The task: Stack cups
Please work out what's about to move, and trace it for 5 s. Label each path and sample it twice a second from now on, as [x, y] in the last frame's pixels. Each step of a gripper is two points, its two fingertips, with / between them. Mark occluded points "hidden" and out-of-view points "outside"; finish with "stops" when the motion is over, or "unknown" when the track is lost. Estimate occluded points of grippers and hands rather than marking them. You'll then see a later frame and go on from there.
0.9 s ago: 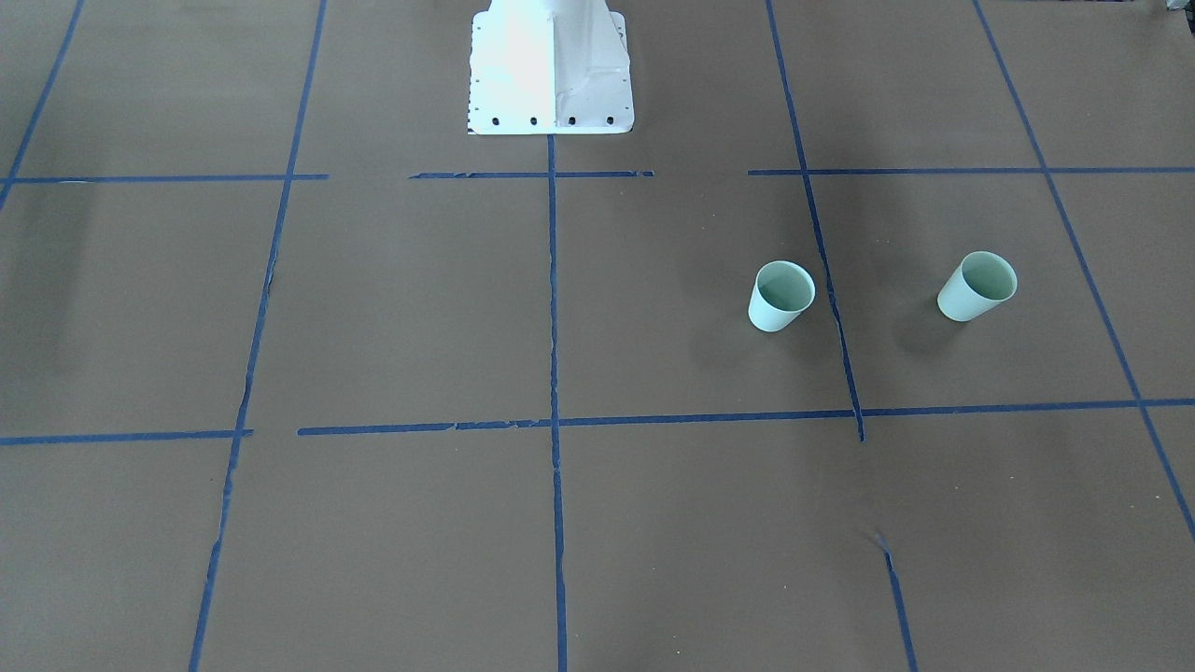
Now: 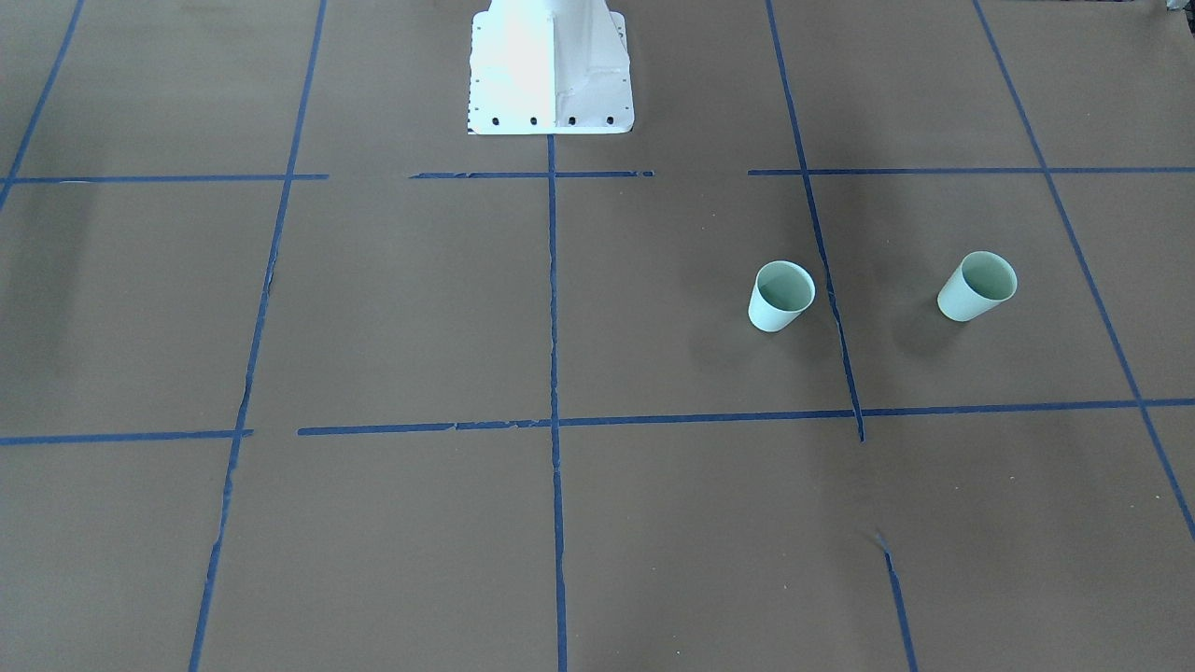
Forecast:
mint green cup: [977, 286] [977, 286] [977, 286] [977, 286] [977, 286] [965, 286] [936, 288] [900, 286] [840, 272] [814, 266] [807, 264]
robot's left gripper: outside outside/[1189, 250] [1122, 272]/[1067, 275] [1068, 272]/[1016, 282] [1037, 269]/[987, 279] [1009, 276]/[992, 280] [977, 266]/[976, 267] [911, 270]/[910, 271] [842, 252]/[840, 252] [826, 248]/[825, 249] [821, 245]/[820, 246]

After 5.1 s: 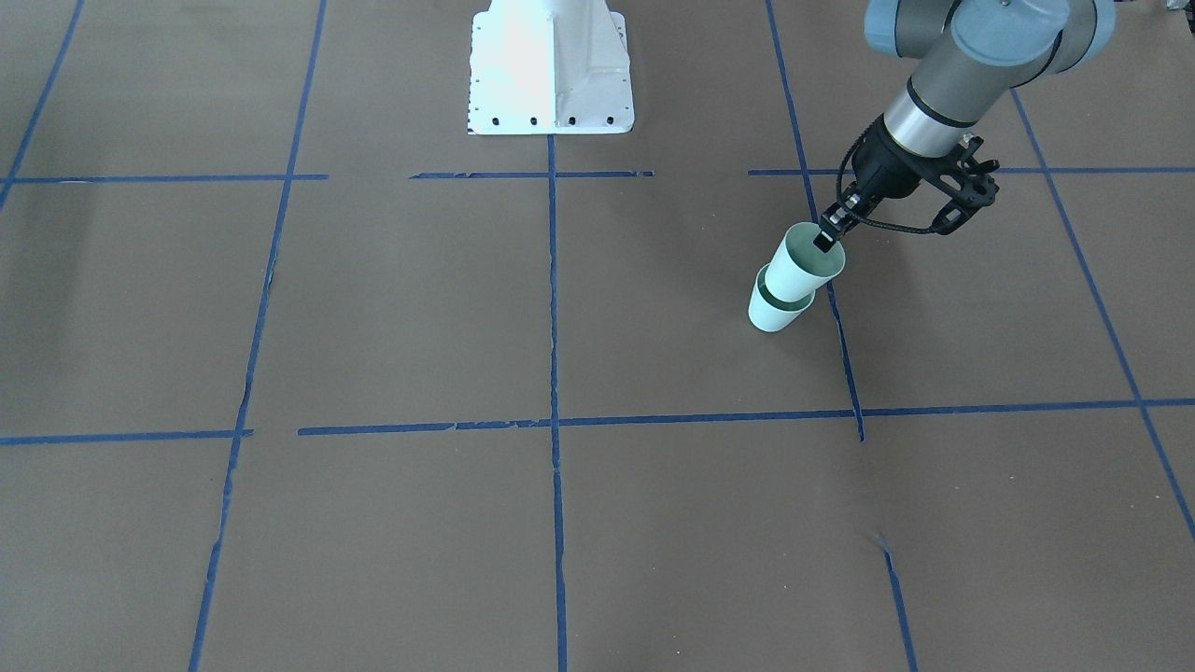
mint green cup: [805, 263] [798, 273] [791, 283] stops
robot's left gripper: [821, 246]/[820, 247] [828, 242]/[814, 254] [878, 236]/[836, 262] [1080, 242]/[1021, 253] outside outside outside outside outside outside outside

